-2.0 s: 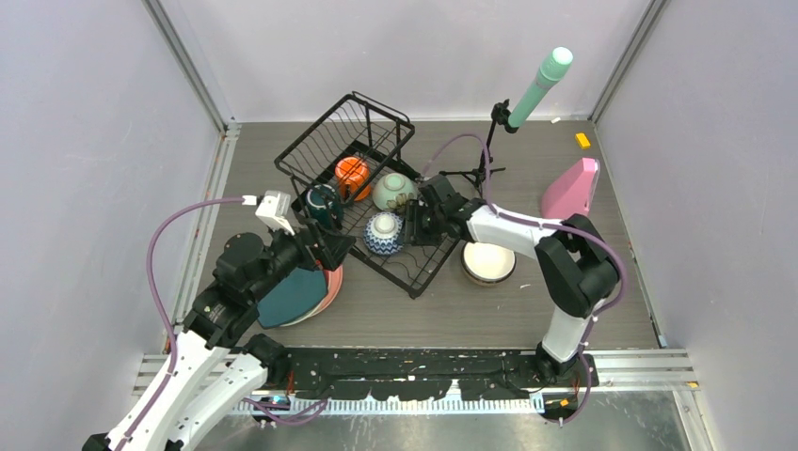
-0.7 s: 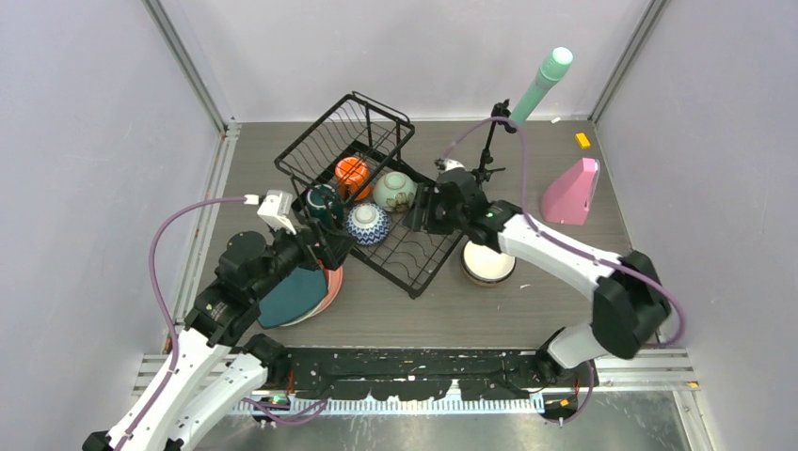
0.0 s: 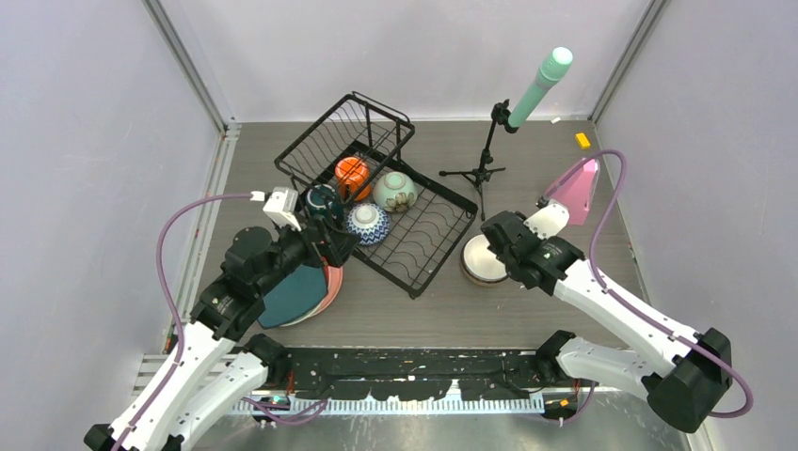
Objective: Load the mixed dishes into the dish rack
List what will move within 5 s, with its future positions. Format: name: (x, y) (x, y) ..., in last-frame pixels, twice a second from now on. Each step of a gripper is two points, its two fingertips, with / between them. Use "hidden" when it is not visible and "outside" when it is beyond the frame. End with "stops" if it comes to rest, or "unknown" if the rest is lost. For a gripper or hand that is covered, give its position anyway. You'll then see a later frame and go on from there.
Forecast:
robot's left gripper: (329, 230)/(359, 234) (329, 232)/(359, 235) (331, 232)/(360, 235) (332, 233)/(362, 236) (333, 234)/(363, 237) (334, 233)/(363, 236) (335, 235)/(364, 237) (336, 235)/(365, 237) (341, 235)/(369, 237) (406, 248)/(433, 269) (443, 257)/(464, 285)
robot's right gripper: (501, 241)/(516, 251) (505, 253)/(517, 261) (504, 256)/(515, 264) (505, 257)/(516, 265) (505, 258)/(516, 266) (505, 262)/(514, 269) (509, 266)/(514, 269) (510, 265)/(511, 266) stops

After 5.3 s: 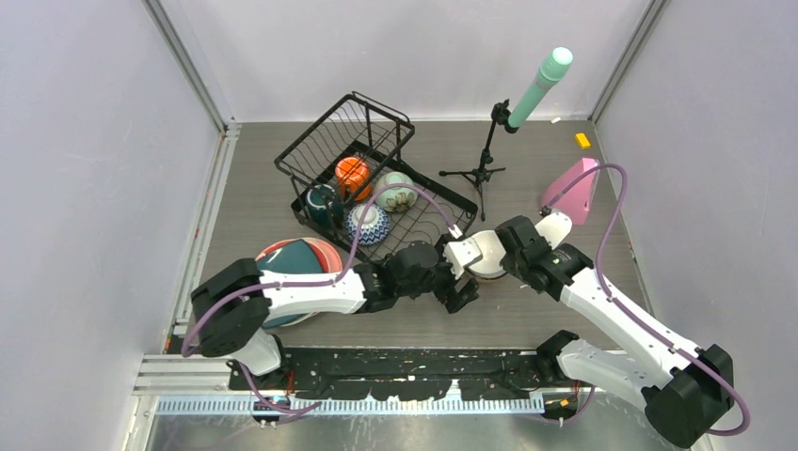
white bowl: (486, 253) (487, 252) (487, 252) (487, 252) (483, 254) (483, 252) (480, 237) (461, 210) (436, 211) (423, 208) (421, 204)
robot's left gripper: (461, 264)/(478, 293) (477, 264)/(489, 287) (486, 266)/(494, 287) (491, 273)/(493, 278) (494, 280)/(494, 281) (493, 277)/(494, 279) (497, 264)/(498, 265) (468, 232)/(468, 233) (444, 232)/(445, 233) (432, 230)/(433, 231) (431, 225)/(432, 226)
robot's right gripper: (511, 260)/(512, 261) (513, 261)/(514, 262) (512, 262)/(514, 262) (511, 260)/(512, 261) (510, 257)/(511, 257) (511, 245)/(529, 261) (507, 226)/(528, 249) (487, 202)/(507, 223) (454, 190)/(467, 212) (446, 189)/(457, 211) (440, 194)/(451, 216)

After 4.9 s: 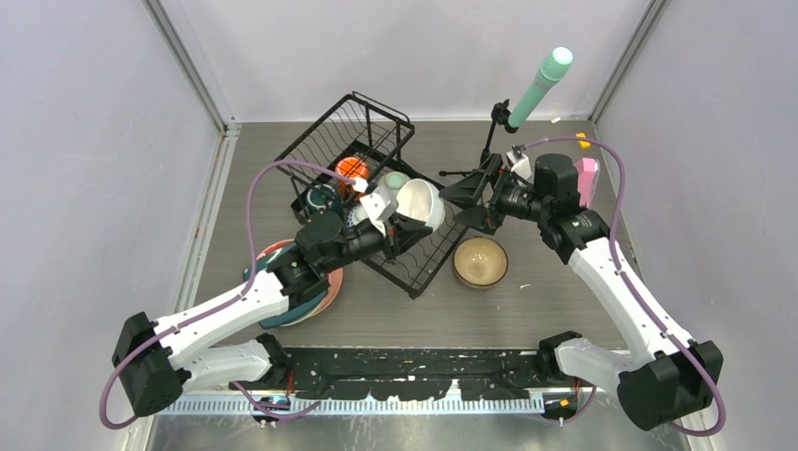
white bowl: (420, 204) (421, 204) (421, 204) (424, 206) (425, 207) (424, 209) (425, 213) (430, 220) (434, 225) (436, 222) (439, 219)
robot's left gripper: (431, 225)/(431, 226) (432, 225)/(433, 226) (433, 224)/(433, 225) (438, 226)/(439, 227) (438, 226)/(438, 227) (437, 226)/(437, 227) (432, 227)/(434, 230) (428, 227)/(433, 233) (416, 222)/(432, 238) (391, 219)/(418, 240) (371, 217)/(402, 237)
robot's right gripper: (442, 193)/(454, 216) (435, 196)/(446, 217) (433, 198)/(446, 219) (430, 199)/(442, 218) (430, 199)/(441, 217) (430, 199)/(441, 216) (429, 203)/(442, 221) (429, 205)/(445, 223) (429, 216)/(450, 231) stops

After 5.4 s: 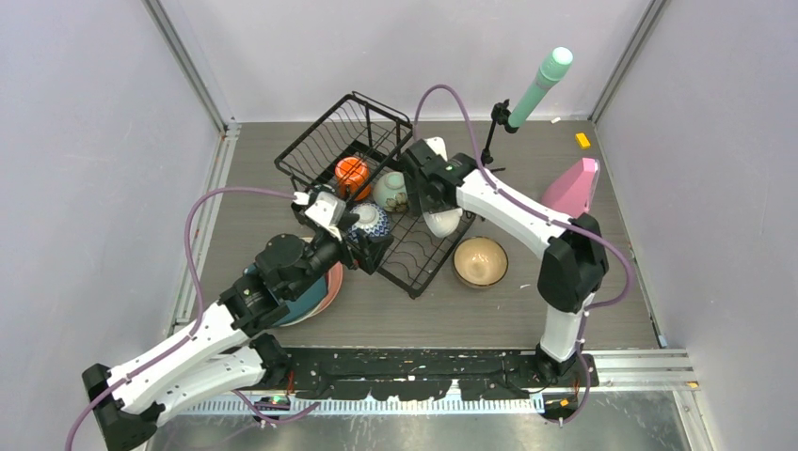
robot's left gripper: (360, 216)/(392, 235) (350, 219)/(385, 237) (350, 220)/(384, 238) (351, 222)/(385, 240) (350, 223)/(385, 240) (351, 223)/(385, 241) (351, 223)/(385, 241) (352, 223)/(386, 241) (348, 223)/(382, 239) (343, 222)/(378, 238) (340, 222)/(375, 238)
robot's right gripper: (423, 211)/(453, 204) (427, 213)/(454, 203) (427, 213)/(454, 202) (426, 214)/(453, 203) (421, 210)/(449, 200) (417, 212)/(448, 202) (417, 213)/(449, 203) (416, 213)/(449, 203) (414, 217)/(446, 205) (411, 221)/(443, 206) (409, 227)/(437, 207)

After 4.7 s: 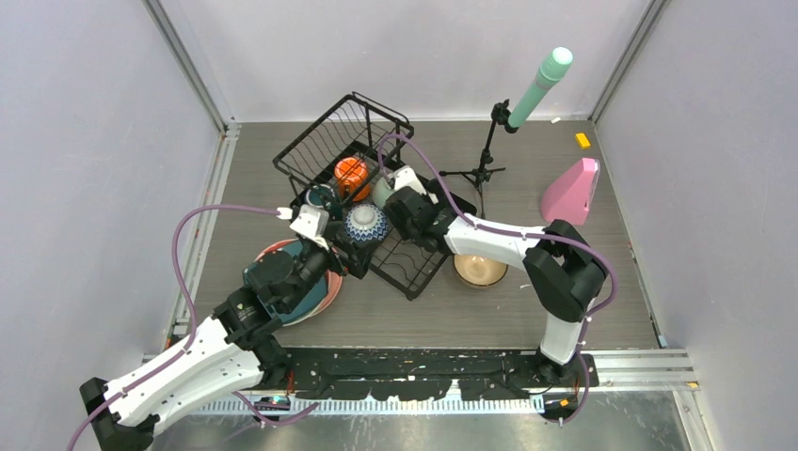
white bowl: (428, 217) (427, 218) (426, 219) (426, 226) (423, 237) (424, 238) (428, 229) (425, 228) (414, 237) (404, 247) (403, 255)
robot's left gripper: (343, 222)/(377, 238) (340, 223)/(375, 238) (341, 226)/(375, 240) (329, 226)/(363, 238) (327, 228)/(362, 240) (326, 228)/(360, 240) (326, 228)/(361, 240) (324, 229)/(358, 240) (336, 233)/(371, 245) stops
robot's right gripper: (410, 223)/(441, 207) (409, 228)/(437, 208) (397, 233)/(425, 213) (387, 238)/(417, 219) (396, 246)/(429, 231) (416, 230)/(444, 225) (425, 211)/(446, 210) (419, 210)/(442, 208) (411, 216)/(436, 214) (403, 229)/(427, 223) (400, 258)/(423, 245)

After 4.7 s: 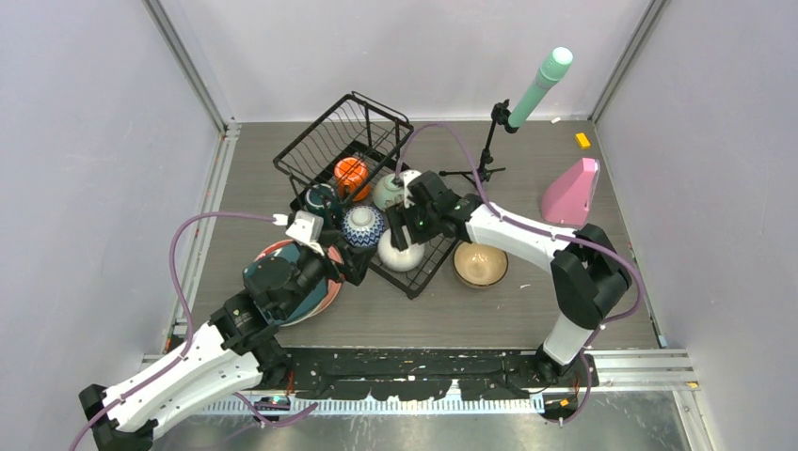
tan bowl with dark rim: (480, 262) (480, 262) (480, 262) (480, 262) (480, 261) (480, 256) (484, 250) (491, 239) (462, 225) (457, 232) (453, 240)
robot's left gripper: (342, 232)/(375, 246) (343, 233)/(377, 247) (345, 231)/(379, 246) (354, 233)/(387, 249) (358, 234)/(390, 251) (356, 232)/(388, 249) (356, 232)/(388, 249) (365, 227)/(397, 244) (390, 201)/(422, 211) (413, 224)/(433, 229) (425, 237)/(428, 238)
robot's right gripper: (395, 244)/(418, 233) (403, 265)/(430, 252) (446, 216)/(480, 220) (499, 241)/(521, 257) (492, 260)/(506, 272) (496, 261)/(504, 268) (501, 266)/(505, 268) (509, 250)/(513, 253) (479, 226)/(483, 227) (471, 232)/(476, 232) (473, 236)/(478, 235)

